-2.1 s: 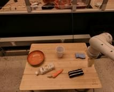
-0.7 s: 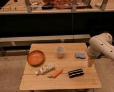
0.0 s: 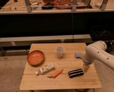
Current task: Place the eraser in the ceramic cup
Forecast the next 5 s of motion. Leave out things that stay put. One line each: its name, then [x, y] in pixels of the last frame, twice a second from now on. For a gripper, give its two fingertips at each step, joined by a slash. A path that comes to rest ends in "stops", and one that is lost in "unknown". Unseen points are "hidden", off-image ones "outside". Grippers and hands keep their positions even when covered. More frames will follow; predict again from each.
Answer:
black and white striped eraser: [76, 73] [76, 73] [76, 73] [76, 73] [76, 73] [76, 73] [76, 74] [76, 75] [76, 74] [76, 72] [75, 69]
robot's right gripper: [83, 72]/[79, 59] [80, 76]/[76, 63] [79, 79]/[75, 66] [79, 81]/[74, 68] [78, 82]/[74, 69] [78, 83]/[73, 70] [77, 82]/[73, 72] [75, 79]/[73, 76] [73, 75]/[73, 74] [73, 72]/[72, 72] [72, 70]/[72, 69]

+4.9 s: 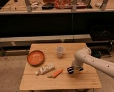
black and white striped eraser: [75, 69] [75, 67] [75, 65] [75, 63] [76, 60] [75, 58] [75, 54] [74, 51] [71, 48] [68, 47] [67, 46]
robot's right gripper: [72, 70]/[72, 70] [73, 68]/[72, 67] [73, 66]/[72, 65] [73, 64]/[72, 63] [73, 62]/[72, 61] [73, 59]/[72, 59] [72, 56]/[72, 55] [71, 53]/[71, 52] [69, 49]/[68, 49] [66, 49]/[66, 48] [64, 48]/[64, 48]

